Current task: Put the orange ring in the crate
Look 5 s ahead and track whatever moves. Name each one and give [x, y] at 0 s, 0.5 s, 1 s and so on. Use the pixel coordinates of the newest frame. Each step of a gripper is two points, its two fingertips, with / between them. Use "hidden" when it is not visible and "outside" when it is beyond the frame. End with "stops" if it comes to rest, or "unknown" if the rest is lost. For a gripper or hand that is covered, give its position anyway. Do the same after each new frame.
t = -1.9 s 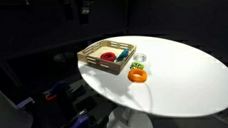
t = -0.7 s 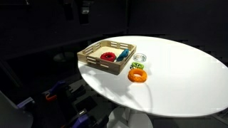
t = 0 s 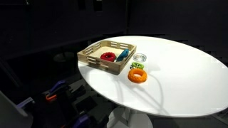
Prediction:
gripper: [98, 13]/[84, 12] [115, 2]/[100, 4] outside/[113, 2] [142, 10]/[125, 10] [150, 21]/[133, 19] [149, 22]/[133, 20] [149, 35]/[134, 31] [149, 59]/[136, 51] [153, 73]/[140, 63] [149, 79]/[138, 68] [146, 81]/[136, 70]

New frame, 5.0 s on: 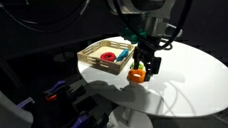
orange ring: [138, 75] [138, 75] [138, 75] [137, 76] [138, 77] [141, 74] [137, 61] [129, 50] [119, 39] [111, 39] [109, 45]
gripper: [146, 81]/[136, 70] [145, 83]/[136, 73] [146, 85]/[137, 74] [144, 85]/[138, 78] [142, 83]/[140, 81] [145, 81]/[143, 78] [141, 67]/[140, 65] [132, 50]/[130, 48] [122, 42]/[120, 41] [113, 42]/[112, 41] [112, 48]/[111, 47]

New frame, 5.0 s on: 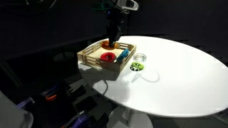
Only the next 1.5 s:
orange ring: [109, 45] [112, 57] [112, 59] [112, 59]
gripper: [112, 48]/[111, 47] [114, 50]/[109, 47] [118, 51]/[110, 46] [124, 46]/[113, 41]

